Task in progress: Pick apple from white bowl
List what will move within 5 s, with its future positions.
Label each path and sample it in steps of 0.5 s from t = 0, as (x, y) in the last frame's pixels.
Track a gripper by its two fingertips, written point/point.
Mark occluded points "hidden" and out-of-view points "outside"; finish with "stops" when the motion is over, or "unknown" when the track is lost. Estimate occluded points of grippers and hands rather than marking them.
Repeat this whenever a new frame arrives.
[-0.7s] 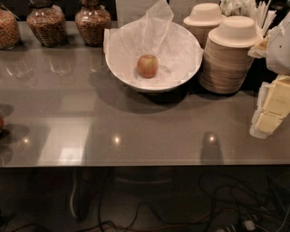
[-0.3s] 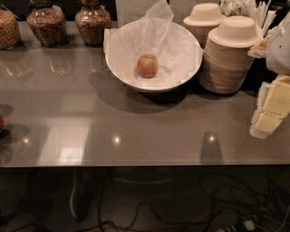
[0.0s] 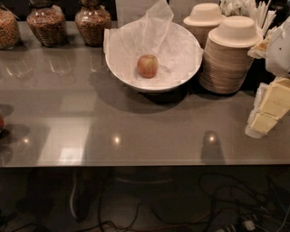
robot gripper with yellow fingers: (252, 134)/(249, 54) (229, 129)/(241, 56) (200, 110)/(226, 48) (180, 94)/(207, 39) (160, 78)/(188, 30) (150, 75)/(177, 29) (150, 75)/(175, 32) (149, 72)/(168, 41) (146, 75)/(164, 46) (142, 80)/(162, 47) (140, 79)/(157, 50)

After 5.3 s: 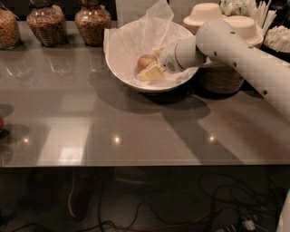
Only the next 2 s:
red-yellow apple: (148, 66) (148, 64) (147, 62) (150, 60) (158, 55)
robot gripper with yellow fingers: (139, 77)/(154, 52) (140, 75)/(153, 51) (141, 72)/(151, 51) (145, 69)/(152, 49) (153, 66)/(159, 44)

